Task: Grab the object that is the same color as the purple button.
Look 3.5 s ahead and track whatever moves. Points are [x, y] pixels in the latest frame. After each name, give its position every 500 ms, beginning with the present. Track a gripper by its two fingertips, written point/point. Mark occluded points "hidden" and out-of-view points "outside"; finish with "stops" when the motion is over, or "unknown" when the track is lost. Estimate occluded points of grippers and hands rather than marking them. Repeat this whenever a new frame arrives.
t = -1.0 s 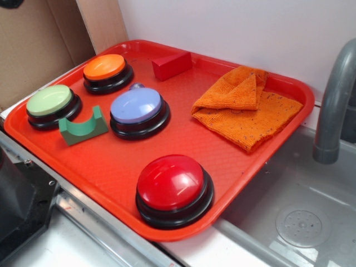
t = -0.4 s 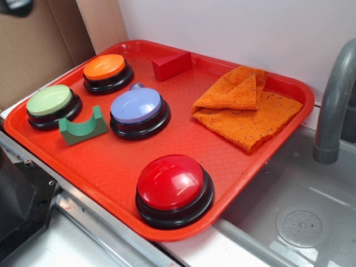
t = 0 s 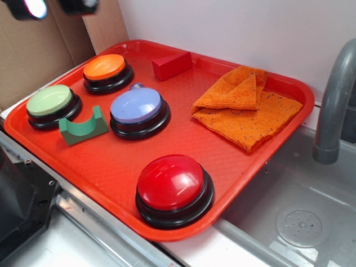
small purple ball: [137, 91] [137, 91] [137, 91] [137, 91] [137, 91] [133, 84] [118, 51] [107, 65]
robot's right gripper: [44, 21]/[85, 17] [83, 45]/[126, 35] [112, 65]/[151, 54] [121, 93]/[158, 84] [128, 104]/[161, 95] [128, 100]/[152, 95] [113, 61]/[138, 62] [107, 78]/[128, 86]

